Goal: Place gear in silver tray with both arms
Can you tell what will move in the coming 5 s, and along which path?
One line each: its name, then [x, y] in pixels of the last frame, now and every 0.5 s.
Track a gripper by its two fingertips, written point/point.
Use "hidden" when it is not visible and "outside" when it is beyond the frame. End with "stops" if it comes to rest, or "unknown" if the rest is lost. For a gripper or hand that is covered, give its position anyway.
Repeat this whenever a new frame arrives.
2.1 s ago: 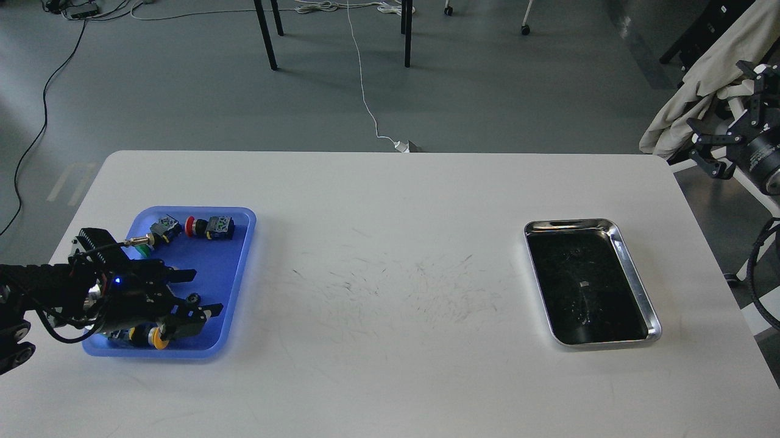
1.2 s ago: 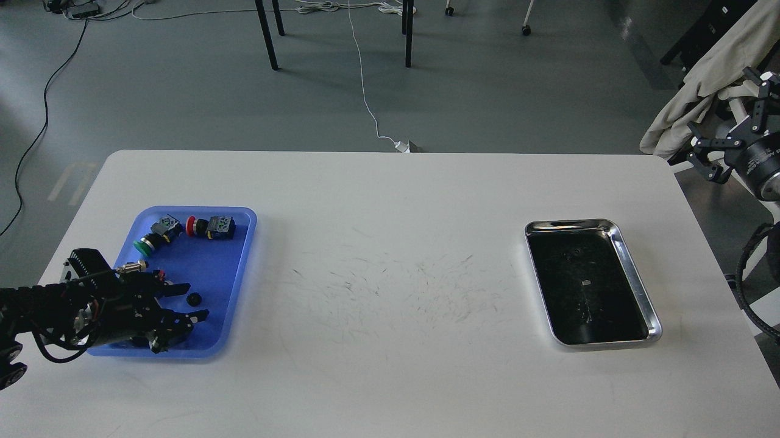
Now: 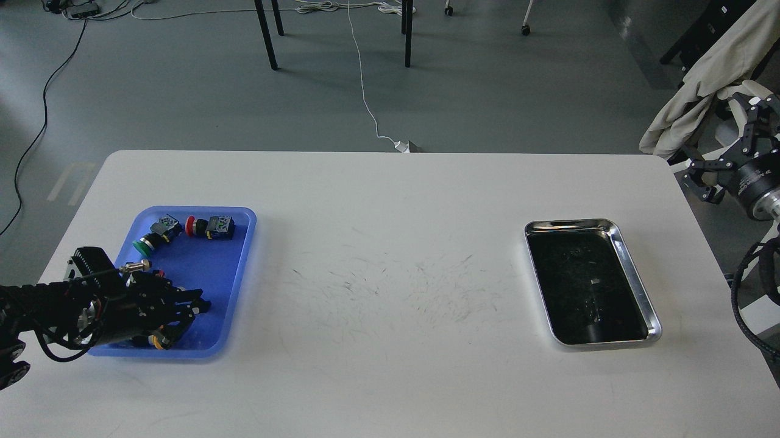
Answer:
small black gear: [197, 301] hidden hidden hidden hidden hidden hidden hidden [466, 301] stops
robot's left gripper: [206, 304]/[203, 300] [228, 252]/[225, 248] [341, 241]/[338, 237] [413, 279]/[410, 273] [467, 304]/[465, 298] [472, 306]/[469, 300] [467, 306]/[461, 295] [476, 304]/[464, 288] [476, 248]/[458, 234] [404, 150]/[379, 148] [272, 65]/[254, 93]
robot's right gripper: [738, 95]/[689, 142] [733, 108]/[687, 153] [743, 72]/[686, 115] [733, 72]/[675, 112] [721, 74]/[664, 113] [717, 76]/[661, 115] [716, 80]/[661, 119] [714, 84]/[660, 123] [705, 81]/[659, 125] [630, 101]/[616, 149] [561, 130]/[575, 167]

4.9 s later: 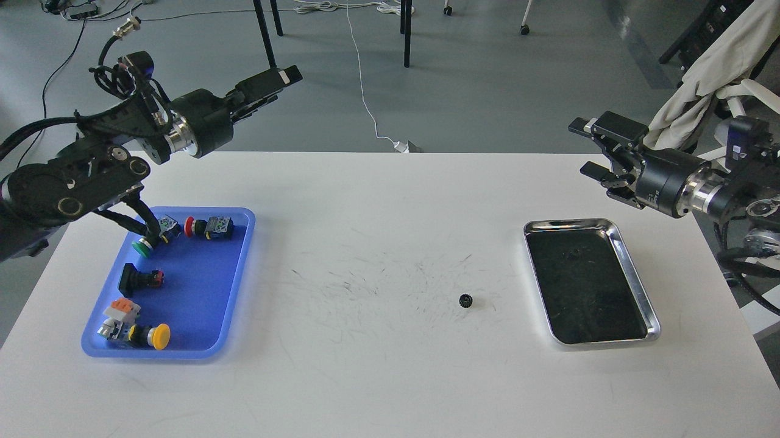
robot's left gripper: [300, 73]/[277, 94] [212, 98]/[205, 134] [170, 97]/[181, 142] [162, 92]/[177, 137] [143, 105]/[164, 150] [133, 105]/[157, 149] [129, 103]/[154, 148] [123, 102]/[149, 147] [121, 101]/[147, 147] [116, 102]/[142, 147] [114, 104]/[140, 149]
robot's right gripper: [576, 122]/[585, 163] [506, 171]/[533, 195] [493, 245]/[527, 243] [492, 254]/[525, 237] [512, 297]/[532, 257] [471, 306]/[485, 264] [479, 312]/[489, 279] [468, 316]/[477, 286] [472, 311]/[478, 289] stops

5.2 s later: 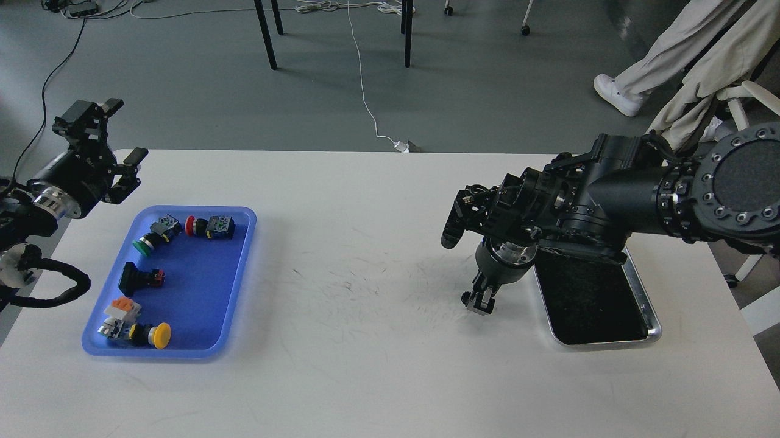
small black gear: [467, 298] [468, 294] [469, 288] [476, 261] [478, 254] stops
robot's left gripper: [113, 104]/[139, 149] [113, 104]/[139, 149] [113, 105]/[138, 150] [114, 106]/[140, 151] [118, 108]/[144, 153] [112, 109]/[138, 154] [109, 113]/[135, 157] [112, 115]/[137, 159] [112, 119]/[137, 163] [113, 120]/[137, 164] [118, 124]/[142, 167]
robot's right gripper: [474, 307]/[480, 286] [475, 300]/[478, 290] [478, 291]/[479, 290] [472, 286]/[477, 270] [468, 257]/[483, 230] [454, 255]/[479, 221] [411, 240]/[443, 212] [360, 209]/[399, 199] [325, 110]/[361, 131] [393, 69]/[413, 107] [426, 184]/[427, 184]

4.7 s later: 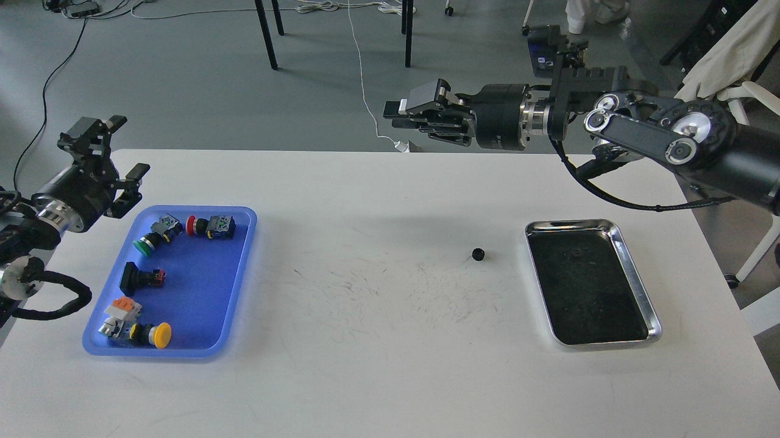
robot's right gripper: [386, 115]/[398, 126] [433, 183]/[454, 179] [468, 185]/[502, 176] [485, 227]/[517, 205] [469, 258]/[496, 229] [473, 263]/[497, 231] [465, 254]/[491, 220] [479, 259]/[505, 226] [469, 268]/[487, 243] [489, 261]/[505, 240] [489, 254]/[509, 229]

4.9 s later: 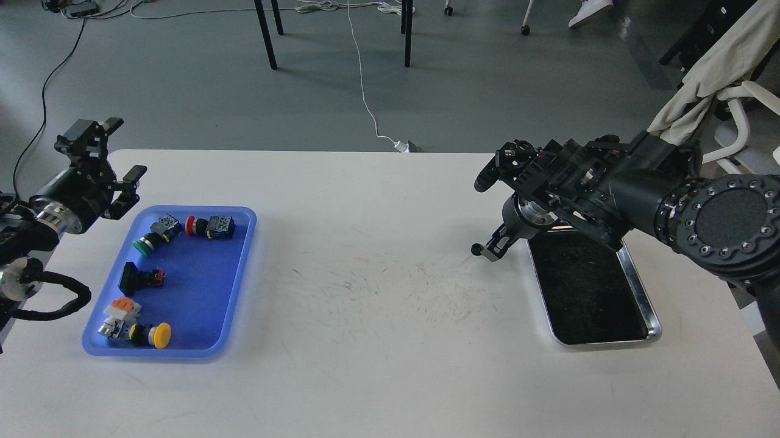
robot's right gripper: [489, 254]/[508, 230] [487, 248]/[509, 222] [476, 242]/[499, 217] [474, 249]/[497, 225] [470, 259]/[491, 235] [474, 260]/[489, 243] [475, 263]/[488, 248] [476, 259]/[487, 247] [480, 259]/[482, 256] [483, 251]/[483, 250] [468, 238]/[468, 237]

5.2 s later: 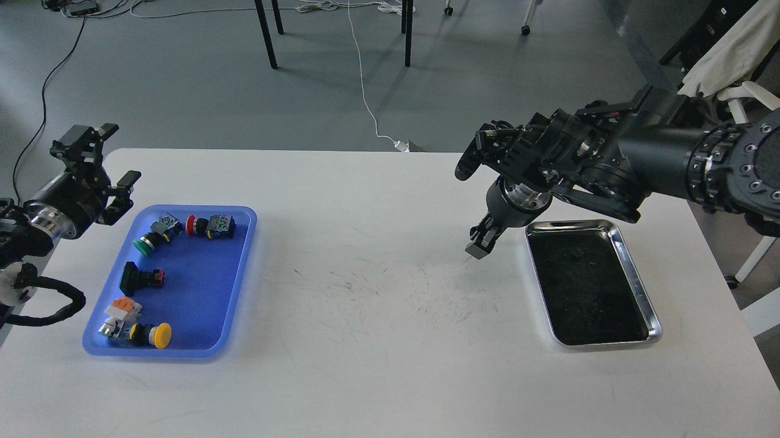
small black gear: [475, 234] [553, 254] [567, 280] [574, 306] [577, 293] [579, 285] stops
robot's left gripper: [108, 129]/[132, 172] [117, 131]/[140, 174] [122, 135]/[144, 177] [127, 139]/[149, 181] [127, 139]/[149, 181] [126, 139]/[148, 181] [126, 140]/[147, 182] [126, 131]/[148, 174] [156, 92]/[181, 136] [183, 69]/[207, 114] [186, 64]/[212, 112]
robot's right gripper: [474, 238]/[475, 238] [555, 256]/[555, 255] [574, 290]/[574, 289] [591, 302]/[592, 300] [582, 299]/[596, 281] [556, 278]/[579, 254] [504, 170]/[538, 159] [475, 70]/[501, 89] [506, 23]/[520, 60] [545, 32]/[532, 80] [516, 58]/[499, 108]

